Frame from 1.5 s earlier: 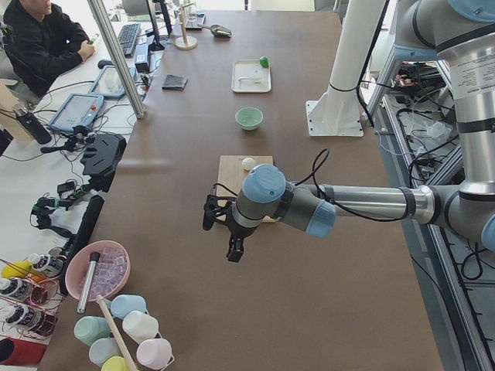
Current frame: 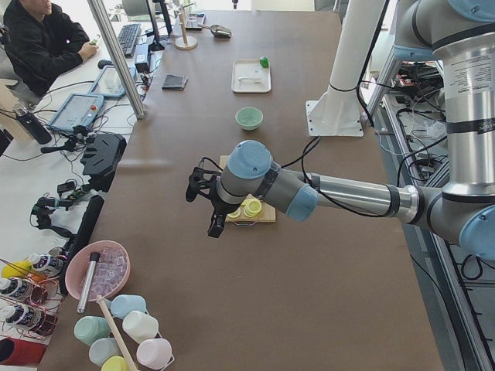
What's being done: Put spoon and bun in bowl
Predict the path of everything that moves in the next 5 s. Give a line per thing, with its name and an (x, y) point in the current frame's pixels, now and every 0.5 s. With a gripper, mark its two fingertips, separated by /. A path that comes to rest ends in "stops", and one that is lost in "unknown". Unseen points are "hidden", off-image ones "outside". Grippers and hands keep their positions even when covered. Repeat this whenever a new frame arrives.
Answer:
left gripper: (212, 237)/(216, 235) (210, 208)/(214, 207) (209, 179)/(212, 178) (207, 151)/(210, 151) (211, 150)/(214, 149) (214, 148)/(217, 147) (215, 148)/(218, 147) (215, 149)/(218, 148) (215, 150)/(218, 149) (223, 156)/(226, 155) (237, 164)/(239, 161)
right gripper: (234, 9)/(236, 8) (232, 21)/(234, 19) (230, 33)/(231, 31) (228, 44)/(229, 43) (235, 60)/(236, 58) (242, 75)/(243, 73) (245, 81)/(246, 78) (245, 80)/(246, 77) stops

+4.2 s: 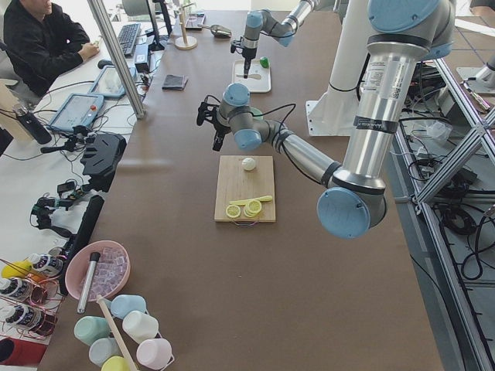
white round bun: (248, 164) (248, 164) (248, 164) (248, 164) (248, 159) (248, 150) (246, 144) (244, 139) (243, 137) hidden hidden
white spoon: (250, 77) (248, 75) (247, 77) (248, 84) (247, 90) (243, 96) hidden hidden hidden (242, 118) (242, 118)
left gripper: (215, 150)/(218, 149) (228, 160)/(231, 158) (242, 166)/(244, 162) (246, 167)/(247, 162) (247, 163)/(248, 158) (246, 153)/(248, 148) (245, 147)/(246, 141) (243, 142)/(244, 137) (242, 131)/(243, 127) (242, 118)/(244, 115) (242, 119)/(243, 116)
right gripper: (245, 78)/(246, 76) (242, 77)/(244, 75) (241, 79)/(243, 77) (242, 85)/(244, 83) (241, 92)/(243, 90) (238, 99)/(240, 96) (236, 103)/(238, 101) (235, 106)/(237, 103) (231, 98)/(233, 95) (227, 77)/(228, 75) (227, 61)/(229, 60)

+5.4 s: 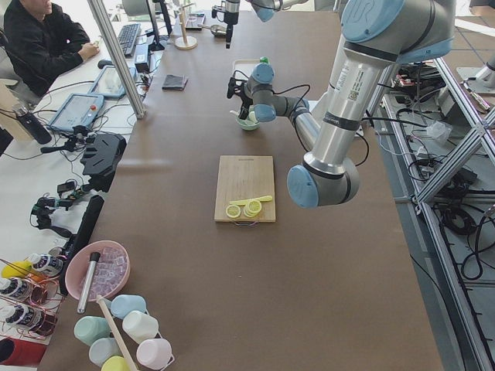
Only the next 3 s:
left gripper: (241, 120)/(243, 117) (215, 135)/(218, 134) (196, 169)/(198, 167) (177, 202)/(179, 199) (189, 223)/(191, 221) (201, 244)/(204, 243) (212, 264)/(216, 264)
right gripper: (227, 49)/(229, 47) (233, 29)/(234, 27) (235, 22)/(237, 21) (237, 15)/(239, 14) (239, 14)/(241, 13) stops

